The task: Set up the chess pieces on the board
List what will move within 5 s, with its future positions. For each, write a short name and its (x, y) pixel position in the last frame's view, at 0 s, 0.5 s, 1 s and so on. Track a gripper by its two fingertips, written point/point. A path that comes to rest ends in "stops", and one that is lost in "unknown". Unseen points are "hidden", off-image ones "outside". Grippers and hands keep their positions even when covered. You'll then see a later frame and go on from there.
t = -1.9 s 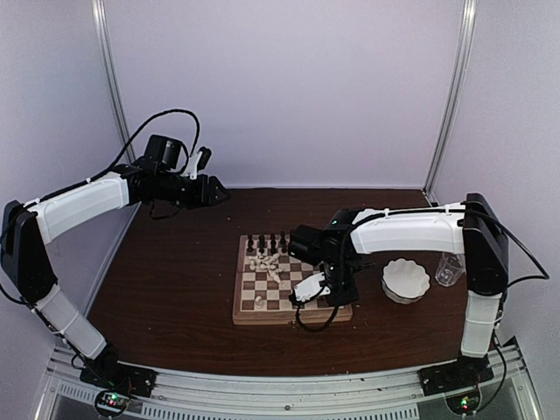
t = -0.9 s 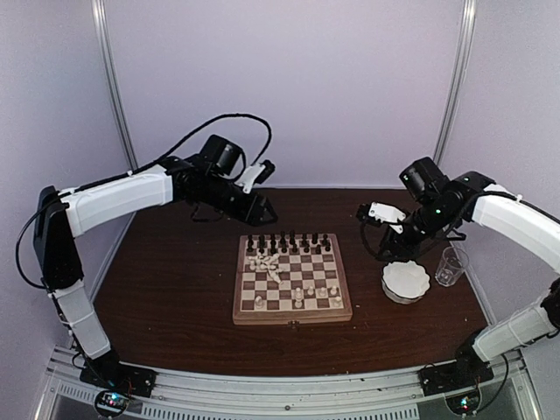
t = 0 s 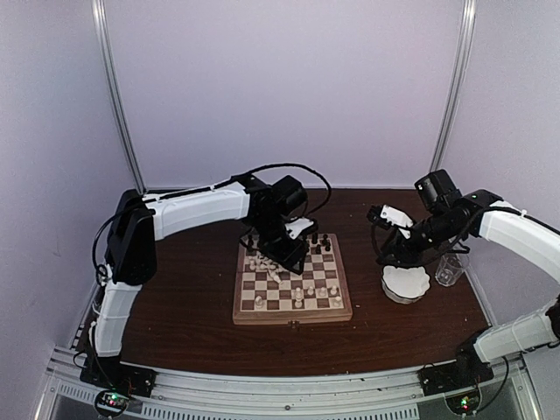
robot's left gripper: (288, 267)/(301, 274) (293, 274)/(307, 283) (291, 267)/(305, 275) (250, 248)/(265, 257) (250, 252)/(268, 257) (246, 254)/(255, 256) (249, 254)/(257, 256) (247, 257)/(254, 259) (249, 263)/(255, 265) (246, 262)/(250, 263) (258, 259)/(261, 260)

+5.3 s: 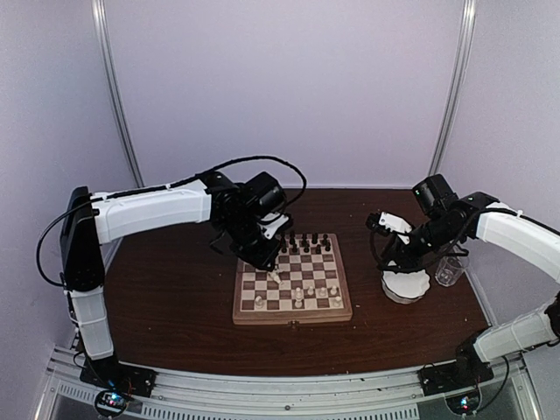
white pawn: (270, 272) (280, 282) (282, 288) (284, 292) stops
robot's left gripper: (269, 268)/(272, 270) (279, 278)/(282, 280) (280, 285)/(283, 287) (282, 290)/(286, 292) (281, 291)/(287, 294) (284, 291)/(289, 294) (279, 285)/(289, 291) (253, 252)/(265, 258) (253, 256)/(264, 261) (257, 259)/(264, 262) (258, 262)/(262, 263)

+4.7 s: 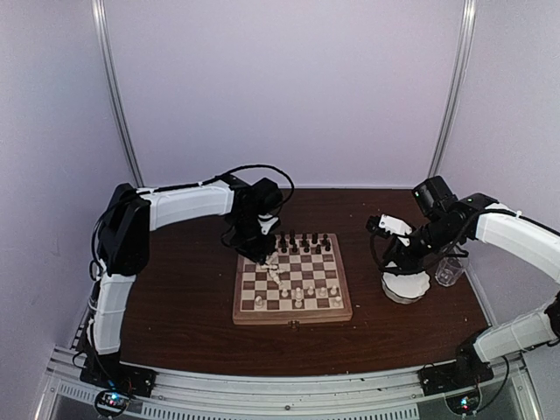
white rook: (264, 266) (258, 263) (253, 265) (266, 262) (271, 257) (276, 251) (278, 244) (275, 238) (269, 243) stops
tall white chess piece: (272, 258) (270, 258) (261, 260) (271, 257) (272, 259) (276, 259) (277, 253) (272, 248) (271, 252) stops
white pawn: (271, 267) (268, 263) (261, 266) (270, 266) (276, 262) (278, 261) hidden (280, 243) (275, 249) stops
robot's left gripper: (258, 261)/(263, 264) (256, 258)/(260, 260) (251, 260)/(254, 261) (268, 252)/(272, 253) (271, 245)/(275, 245) (273, 243)/(277, 241) (276, 240)/(279, 239) (269, 232)/(272, 231) (264, 239)/(267, 237) (264, 242)/(267, 240) (267, 238)/(270, 236)
robot's right gripper: (380, 269)/(384, 258) (380, 269)/(384, 258) (378, 270)/(381, 259) (327, 257)/(330, 245) (288, 254)/(294, 241) (277, 254)/(284, 242) (277, 250)/(281, 243) (280, 253)/(283, 249) (287, 255)/(289, 252) (282, 253)/(289, 242) (273, 262)/(278, 253)

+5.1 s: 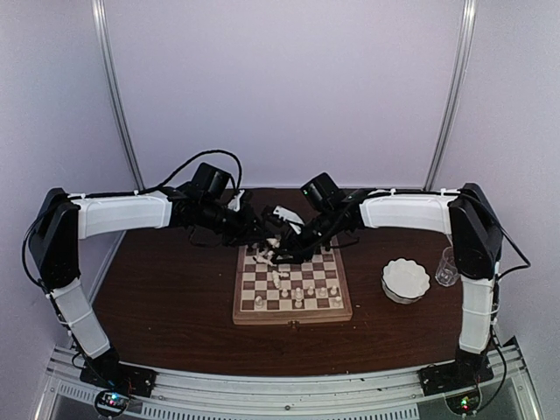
white rook: (273, 242) (268, 240) (265, 239) (265, 241) (266, 243) (279, 245) (286, 246) (284, 246) (257, 251) (250, 276) (245, 295)
tall white chess piece: (270, 255) (274, 254) (280, 258) (290, 269) (297, 278) stops
white pawn: (277, 246) (274, 246) (272, 246) (272, 247) (274, 248) (284, 249) (291, 249) (293, 250) (321, 246) (337, 241) (347, 237)
robot's left gripper: (268, 238)/(270, 236) (268, 239)/(271, 237) (255, 236)/(259, 234) (254, 240)/(257, 238) (261, 238)/(264, 236) (276, 239)/(278, 237) (283, 242)/(285, 240) (283, 242)/(285, 240) (252, 248)/(256, 248) (244, 282)/(248, 284) (247, 289)/(251, 291)
robot's right gripper: (273, 261)/(277, 254) (276, 257)/(277, 254) (293, 264)/(294, 261) (298, 266)/(301, 262) (301, 256)/(305, 248) (295, 253)/(296, 243) (292, 256)/(293, 248) (293, 254)/(293, 252) (324, 252)/(324, 250) (347, 245)/(347, 242) (348, 242)/(348, 240)

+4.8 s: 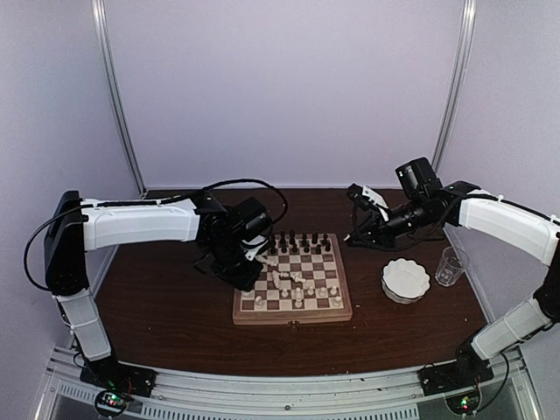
white pawn: (347, 237) (347, 237) (347, 237) (347, 237) (348, 238) (339, 241) (327, 256) (320, 271) (319, 275) stops
robot's left gripper: (245, 286)/(249, 288) (245, 295)/(249, 297) (248, 298)/(252, 300) (247, 299)/(251, 301) (242, 296)/(253, 302) (276, 238)/(291, 240) (272, 238)/(287, 237) (246, 237)/(262, 236) (251, 242)/(266, 242) stops
robot's right gripper: (348, 242)/(348, 240) (348, 242)/(349, 239) (348, 241)/(349, 239) (348, 241)/(349, 239) (349, 241)/(349, 239) (343, 237)/(343, 235) (331, 256)/(331, 252) (323, 275)/(323, 273) (323, 278)/(324, 273) (331, 277)/(332, 271) (330, 278)/(331, 271)

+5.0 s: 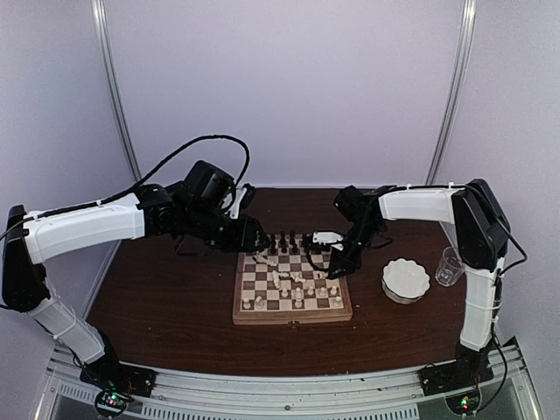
white pawn: (322, 276) (320, 276) (317, 278) (320, 279) (323, 265) (321, 263) (321, 262) (321, 262) (321, 262) (322, 260) (326, 255)
robot's left gripper: (254, 245)/(269, 244) (256, 247)/(271, 247) (258, 252)/(273, 251) (264, 258)/(279, 256) (292, 263)/(305, 257) (312, 263)/(322, 257) (318, 262)/(324, 258) (321, 262)/(325, 258) (322, 262)/(326, 257) (323, 260)/(326, 257) (325, 254)/(327, 250)
robot's right gripper: (330, 278)/(331, 271) (327, 278)/(327, 273) (323, 281)/(322, 275) (325, 280)/(325, 277) (328, 267)/(328, 264) (326, 266)/(326, 264) (326, 265)/(326, 262) (326, 266)/(326, 263) (327, 266)/(327, 263) (326, 265)/(327, 262) (336, 247)/(340, 237)

